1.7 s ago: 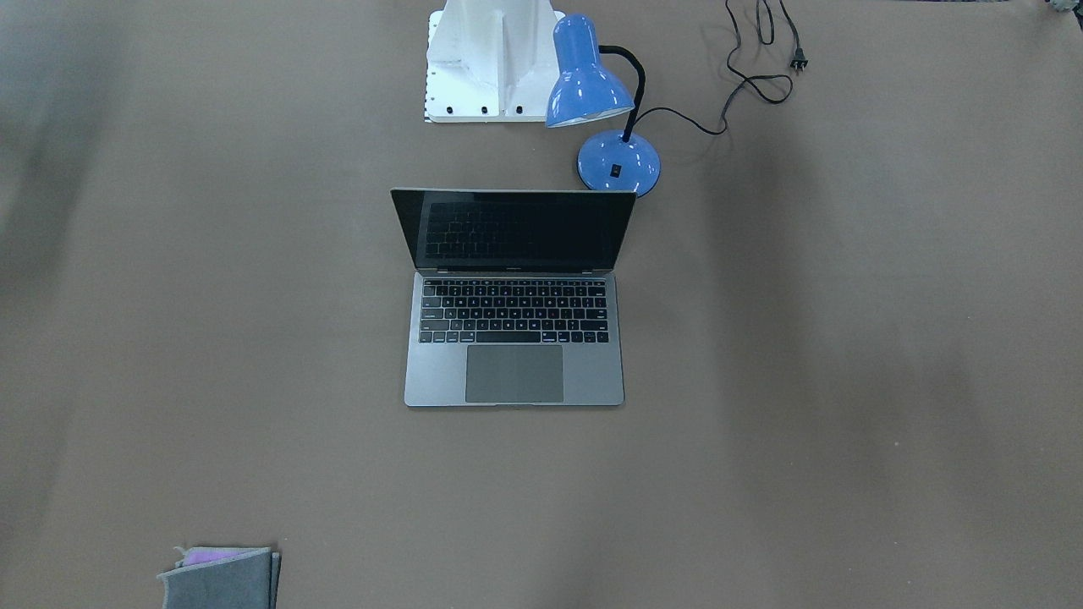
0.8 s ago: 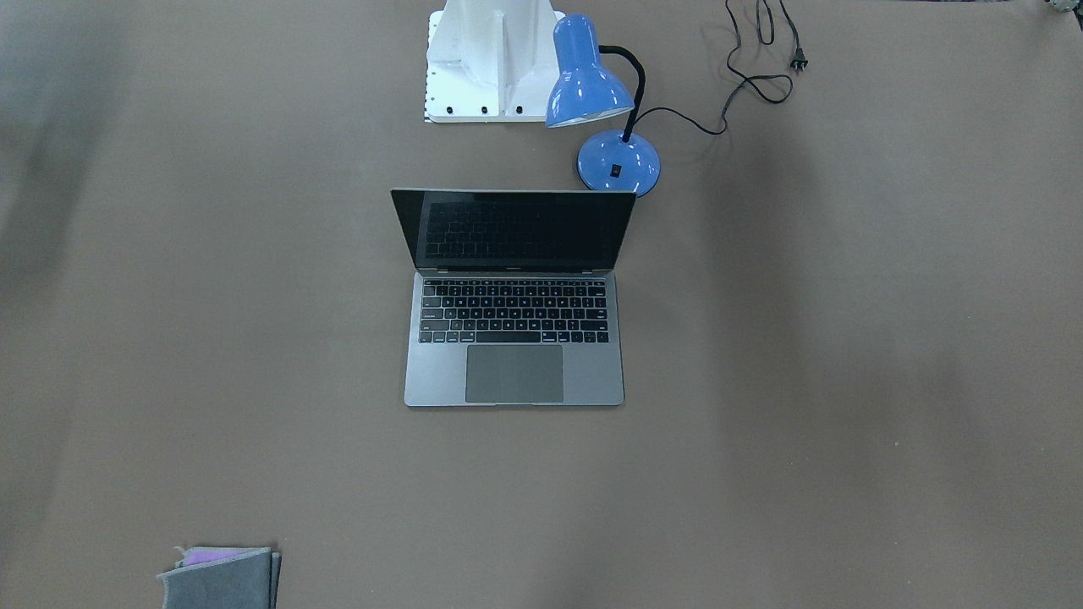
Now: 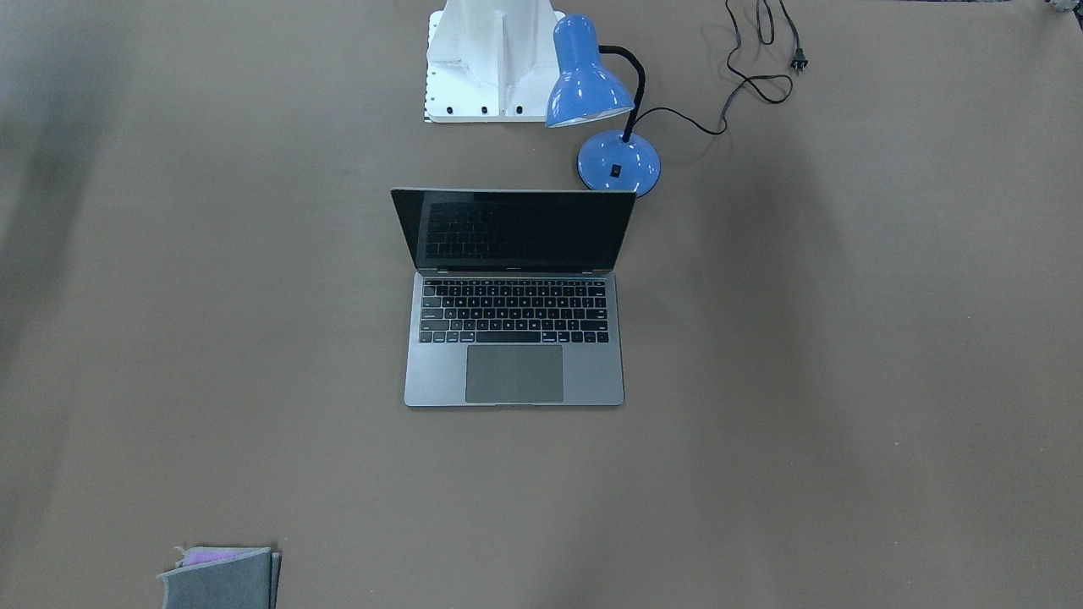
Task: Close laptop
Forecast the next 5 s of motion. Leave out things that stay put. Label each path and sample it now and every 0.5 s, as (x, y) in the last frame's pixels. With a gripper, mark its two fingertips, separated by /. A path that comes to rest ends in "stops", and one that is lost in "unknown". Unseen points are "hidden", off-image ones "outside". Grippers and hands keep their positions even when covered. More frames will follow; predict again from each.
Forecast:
robot's left gripper: outside outside outside/(1069, 216) (1023, 252)/(962, 215) (894, 219)/(848, 188) (780, 176)/(777, 174) (716, 163)/(716, 163) (663, 170)/(663, 170) (645, 181)/(645, 181) (634, 179)/(634, 179) (623, 181)/(623, 181)
robot's right gripper: outside outside outside (45, 169)/outside (168, 136)/(128, 152) (229, 110)/(228, 110) (318, 98)/(318, 98) (387, 106)/(387, 106) (420, 120)/(420, 120) (419, 149)/(419, 149) (421, 170)/(421, 170)

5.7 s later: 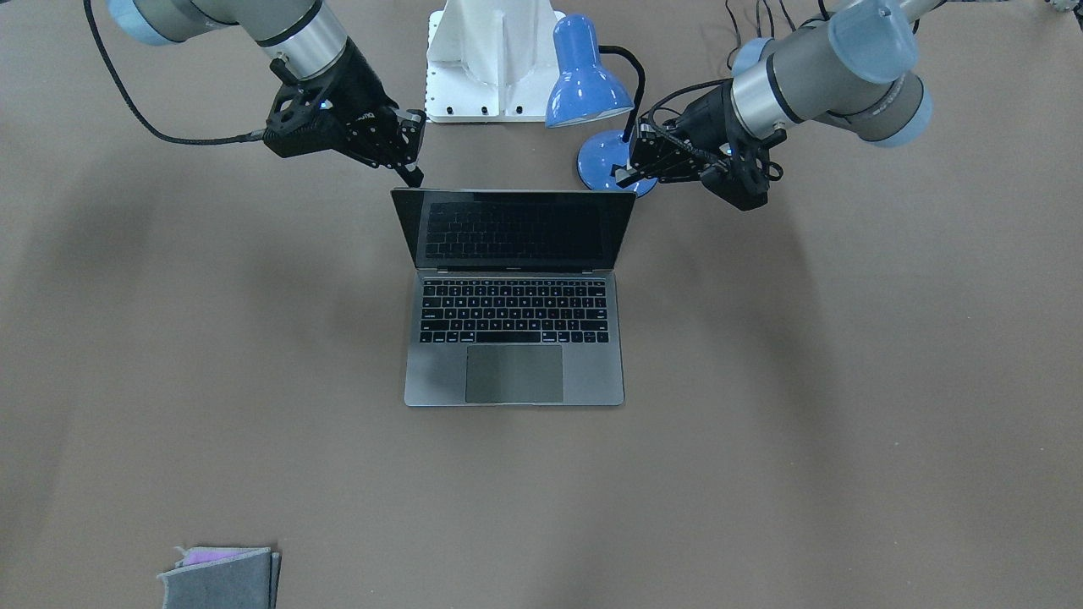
silver laptop: (514, 296) (514, 315) (514, 328) (514, 333) stops
robot's left gripper: (611, 190)/(611, 190) (604, 205)/(604, 205) (605, 241)/(605, 241) (614, 274)/(614, 274) (615, 308)/(615, 308) (620, 345)/(620, 345) (616, 375)/(616, 375) (609, 385)/(609, 385) (608, 383)/(608, 383) (645, 361)/(640, 360) (825, 341)/(768, 328)
robot's right gripper: (414, 193)/(414, 193) (407, 223)/(407, 223) (402, 252)/(402, 252) (403, 267)/(403, 267) (403, 292)/(403, 292) (403, 319)/(403, 319) (405, 349)/(405, 349) (407, 366)/(407, 366) (411, 364)/(411, 364) (360, 367)/(353, 365) (241, 347)/(192, 344)

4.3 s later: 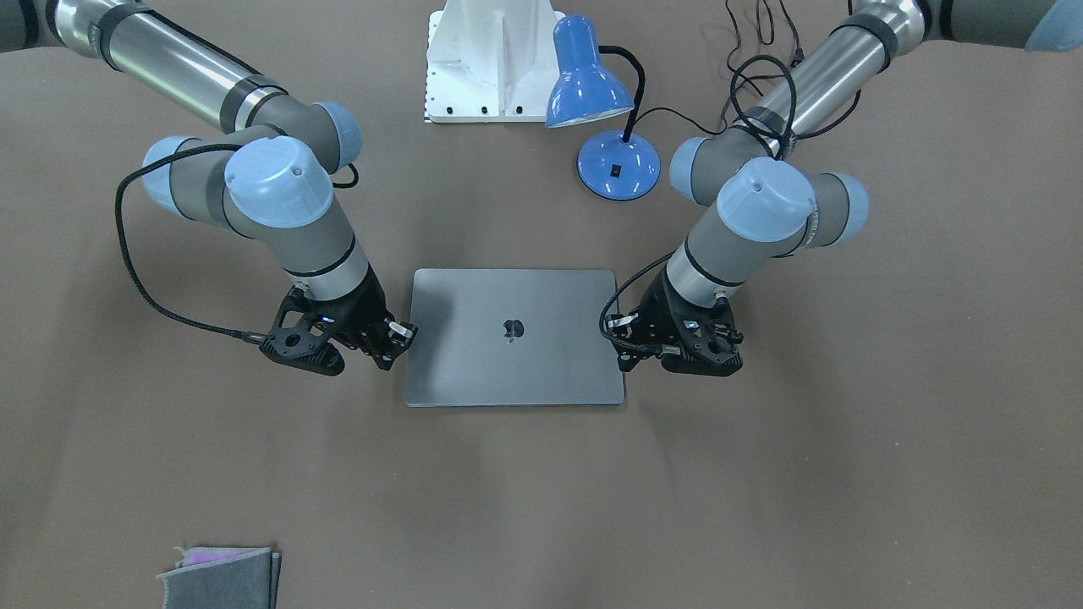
robot's left gripper: (618, 372)/(618, 372) (749, 346)/(713, 339) (965, 325)/(892, 305) outside/(1071, 268) outside outside outside outside outside outside outside
robot's right gripper: (387, 366)/(386, 366) (294, 360)/(259, 356) (106, 307)/(30, 308) outside outside outside outside outside outside stops

